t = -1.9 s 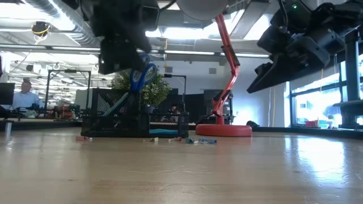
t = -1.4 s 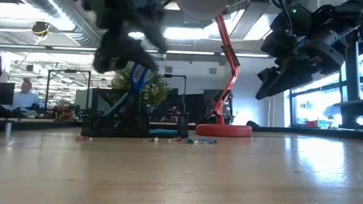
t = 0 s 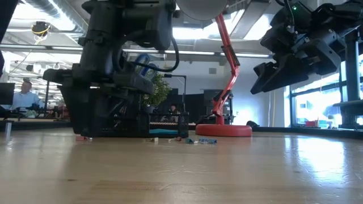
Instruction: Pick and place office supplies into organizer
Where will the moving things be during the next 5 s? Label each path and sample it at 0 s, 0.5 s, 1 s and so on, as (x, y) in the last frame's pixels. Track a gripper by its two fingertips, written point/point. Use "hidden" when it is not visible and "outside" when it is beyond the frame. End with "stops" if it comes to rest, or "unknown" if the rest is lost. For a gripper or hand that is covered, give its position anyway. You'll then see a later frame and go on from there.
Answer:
pink binder clip: (83, 138) (83, 138) (83, 138) (79, 138) (90, 131) (108, 120) (123, 111) (123, 113) (123, 114) hidden hidden
robot's left gripper: (80, 134)/(92, 137) (77, 132)/(89, 135) (74, 144)/(86, 147) (76, 144)/(81, 145) (90, 121)/(95, 122) (117, 115)/(121, 116) (124, 111)/(127, 111) (126, 108)/(129, 109) (123, 110)/(128, 112) (141, 103)/(144, 102) (168, 87)/(164, 89)

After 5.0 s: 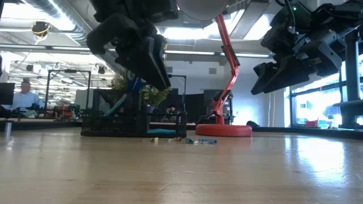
yellow binder clip: (154, 139) (154, 139) (154, 139) (154, 139) (154, 139) (154, 139) (150, 135) (135, 118) hidden hidden hidden
robot's left gripper: (168, 87)/(164, 89) (157, 107)/(151, 110) (163, 116)/(158, 119) (157, 137)/(152, 141) (156, 141)/(153, 143) (155, 142)/(153, 143) (161, 131)/(159, 132) (138, 118)/(137, 118) (133, 107)/(133, 109) (128, 109)/(127, 111) (126, 110)/(126, 113)

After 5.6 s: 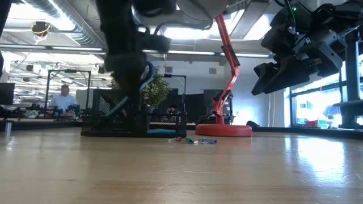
pink binder clip: (176, 139) (176, 139) (176, 139) (176, 139) (176, 139) (176, 139) (176, 139) (171, 134) (163, 124) hidden hidden
robot's left gripper: (136, 104)/(136, 106) (184, 90)/(188, 89) (180, 113)/(185, 114) (174, 139)/(179, 142) (175, 139)/(179, 142) (174, 144)/(177, 146) (174, 145)/(176, 146) (175, 144)/(176, 145) (153, 124)/(154, 124) (127, 112)/(127, 114) (127, 111)/(128, 114)

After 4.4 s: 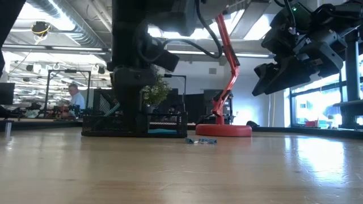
robot's left gripper: (125, 113)/(126, 115) (131, 109)/(132, 111) (119, 116)/(120, 119) (124, 107)/(125, 110) (128, 106)/(129, 108) (126, 109)/(128, 111) (129, 109)/(132, 113) (138, 101)/(141, 104) (179, 96)/(185, 96) (186, 115)/(195, 119) (165, 101)/(172, 107)

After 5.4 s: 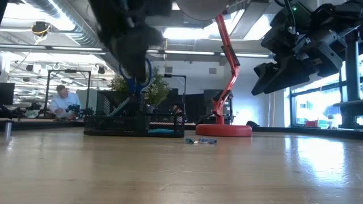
robot's left gripper: (139, 79)/(143, 85) (135, 90)/(141, 94) (181, 84)/(187, 81) (197, 112)/(204, 113) (187, 133)/(193, 137) (186, 140)/(193, 143) (185, 147)/(190, 151) (184, 150)/(186, 152) (181, 133)/(183, 135) (139, 99)/(141, 101) (123, 105)/(125, 107)

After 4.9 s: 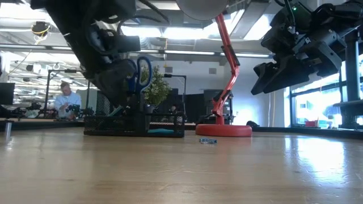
robot's left gripper: (124, 104)/(125, 105) (121, 111)/(124, 113) (125, 112)/(130, 114) (194, 80)/(198, 78) (216, 115)/(221, 115) (219, 126)/(221, 126) (211, 135)/(217, 136) (210, 135)/(218, 136) (206, 132)/(214, 136) (206, 134)/(215, 137) (217, 144)/(226, 146)

